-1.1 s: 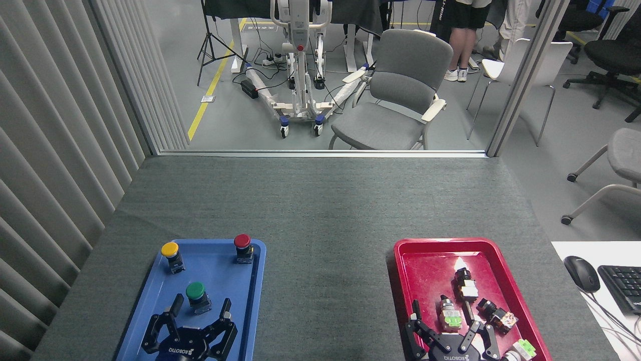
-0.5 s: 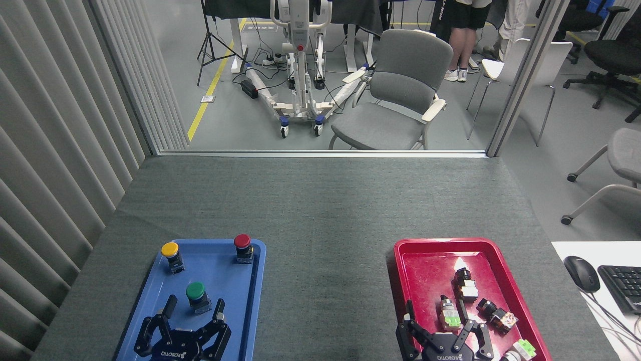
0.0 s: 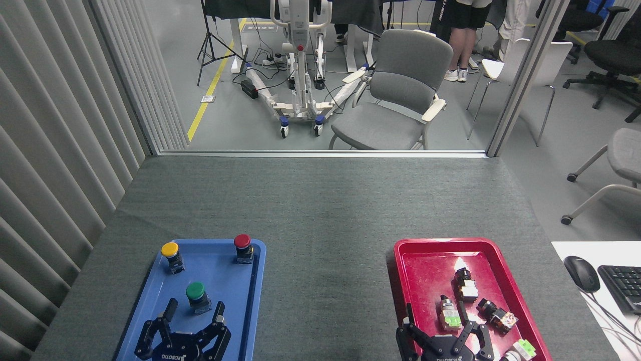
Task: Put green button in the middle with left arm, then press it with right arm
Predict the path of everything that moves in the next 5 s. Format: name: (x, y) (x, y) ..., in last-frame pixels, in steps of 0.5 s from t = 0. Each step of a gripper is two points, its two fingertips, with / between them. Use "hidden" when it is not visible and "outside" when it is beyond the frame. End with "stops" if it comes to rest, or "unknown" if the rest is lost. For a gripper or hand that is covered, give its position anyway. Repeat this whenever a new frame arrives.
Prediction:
green push button: (198, 297) (198, 297) (198, 297) (198, 297) (198, 297) (201, 291) (206, 278) (319, 300) (344, 312) stops
robot's left gripper: (176, 297)/(219, 300) (176, 297)/(219, 300) (176, 299)/(219, 302) (178, 309)/(220, 311) (181, 302)/(219, 301) (179, 292)/(202, 290) (205, 277)/(205, 277) (339, 295)/(339, 295) (332, 302)/(363, 325) (309, 291)/(344, 314) (181, 294)/(225, 300)
robot's right gripper: (457, 302)/(410, 304) (457, 304)/(410, 305) (455, 303)/(408, 305) (455, 303)/(408, 305) (454, 304)/(407, 306) (454, 305)/(408, 307) (455, 310)/(408, 312) (459, 310)/(412, 311) (440, 303)/(398, 306) (379, 294)/(379, 294) (341, 298)/(341, 298)

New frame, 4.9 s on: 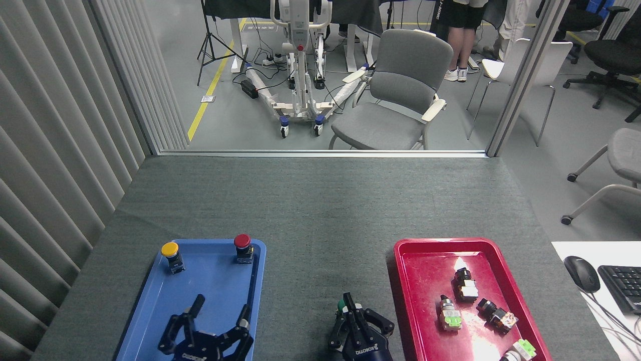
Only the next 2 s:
robot's left gripper: (202, 293)/(244, 302) (142, 292)/(188, 294) (128, 295)/(174, 293) (120, 294)/(164, 290) (123, 294)/(167, 291)
robot's right gripper: (346, 294)/(346, 294) (337, 306)/(337, 306) (374, 281)/(331, 288) (438, 294)/(391, 294) (453, 307)/(406, 306)

